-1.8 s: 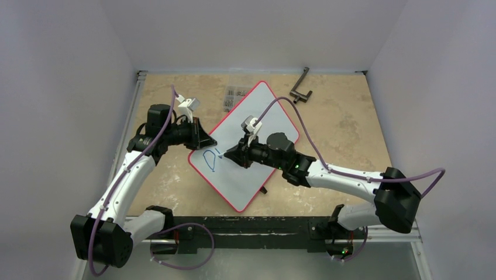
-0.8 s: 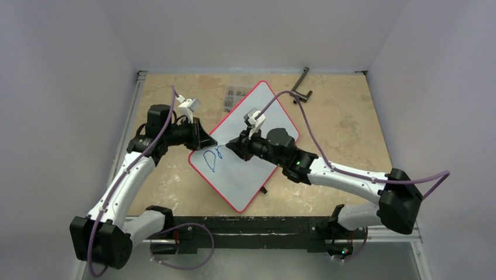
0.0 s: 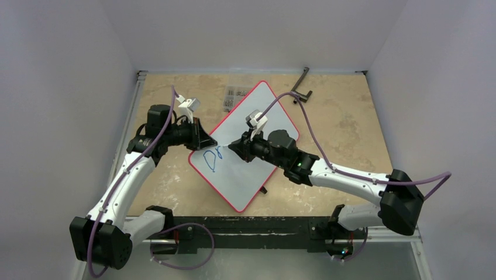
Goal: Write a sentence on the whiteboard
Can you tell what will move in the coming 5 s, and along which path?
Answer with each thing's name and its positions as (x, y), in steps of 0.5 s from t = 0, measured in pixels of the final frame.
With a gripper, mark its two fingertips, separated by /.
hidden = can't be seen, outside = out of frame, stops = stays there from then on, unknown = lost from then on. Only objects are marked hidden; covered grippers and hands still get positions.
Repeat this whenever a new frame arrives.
robot's right gripper: (230, 145)/(231, 144) (231, 144)/(231, 143) (231, 143)/(232, 142) (230, 143)/(230, 143) (229, 146)/(230, 145) (234, 147)/(234, 146) (239, 138)/(239, 138) (239, 137)/(240, 136) (235, 135)/(236, 134) (232, 140)/(232, 139) (235, 141)/(236, 141)

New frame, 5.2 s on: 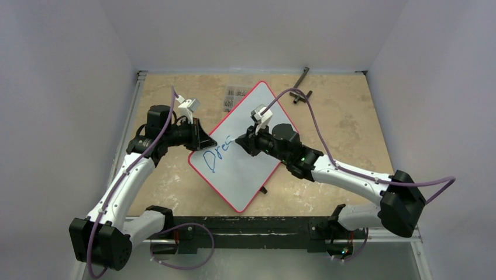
blue whiteboard marker: (239, 141) (237, 133) (242, 139) (248, 138) (247, 128) (245, 128) (242, 129) (244, 131) (246, 133) (246, 129) (246, 123)
robot's right gripper: (237, 139)/(238, 138) (236, 131)/(236, 131) (240, 137)/(241, 137) (247, 136)/(247, 135) (246, 126)/(247, 125) (244, 126)/(244, 126) (241, 126)/(241, 126) (244, 131)/(244, 130) (245, 132)/(245, 132) (241, 123)/(242, 122) (245, 120)/(245, 120)

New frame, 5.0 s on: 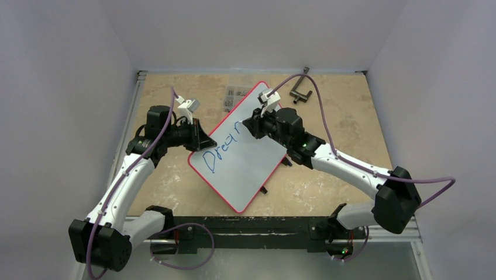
blue whiteboard marker: (246, 123) (246, 122) (246, 122) (247, 118) (251, 120) (255, 125) (256, 119) (256, 112) (255, 109) (253, 110) (255, 114)
robot's right gripper: (245, 121)/(246, 120) (250, 129)/(251, 129) (246, 121)/(247, 121) (247, 114)/(247, 114) (251, 119)/(252, 119) (254, 124)/(254, 123) (260, 112)/(260, 111) (257, 107)/(258, 106) (254, 106)/(255, 106) (251, 107)/(252, 107) (254, 114)/(254, 114)

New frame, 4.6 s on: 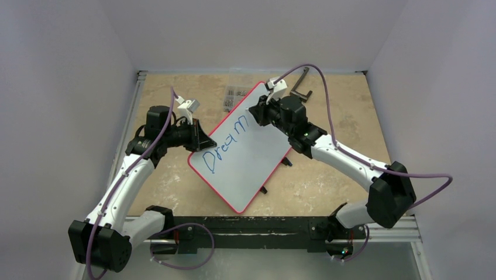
blue whiteboard marker: (252, 110) (257, 115) (262, 116) (260, 118) (260, 120) (267, 118) (273, 116) (276, 113) (279, 110) (278, 109) (269, 114)
robot's right gripper: (251, 108)/(251, 108) (255, 114)/(256, 114) (262, 114)/(262, 114) (257, 117)/(258, 117) (257, 120)/(257, 120) (266, 117)/(267, 117) (275, 113)/(276, 113) (279, 107)/(280, 107) (278, 107)/(279, 107) (277, 107)/(278, 107) (270, 110)/(270, 110)

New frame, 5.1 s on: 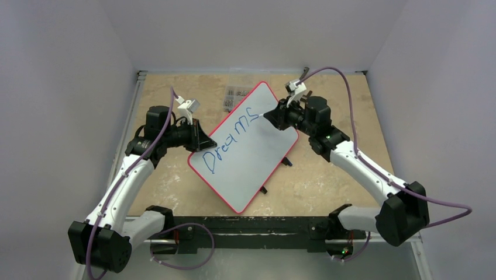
blue whiteboard marker: (267, 115) (241, 153) (230, 169) (225, 178) (227, 177) (229, 174) (228, 172) (225, 172) (225, 175) (228, 180) (231, 182)
robot's right gripper: (265, 114)/(265, 114) (241, 156)/(241, 155) (226, 173)/(226, 173) (223, 177)/(223, 176) (225, 176)/(225, 175) (227, 173)/(228, 172) (227, 171)/(228, 170) (222, 171)/(222, 171) (222, 172)/(223, 172) (227, 178)/(227, 177) (229, 181)/(229, 180)

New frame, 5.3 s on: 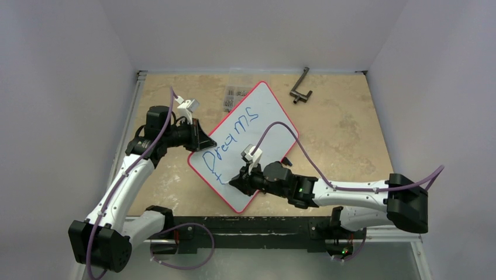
blue whiteboard marker: (233, 182) (236, 175) (235, 170) (232, 168) (232, 170) (235, 173) (233, 170) (235, 169) (236, 168) (236, 164) (227, 159)
robot's right gripper: (231, 180)/(232, 180) (234, 173)/(234, 173) (235, 168)/(235, 168) (230, 166)/(230, 166) (230, 168)/(230, 168) (234, 172)/(234, 171) (231, 167)/(232, 166) (231, 166)/(232, 166) (237, 168)/(238, 168) (236, 162)/(236, 162) (226, 157)/(226, 157)

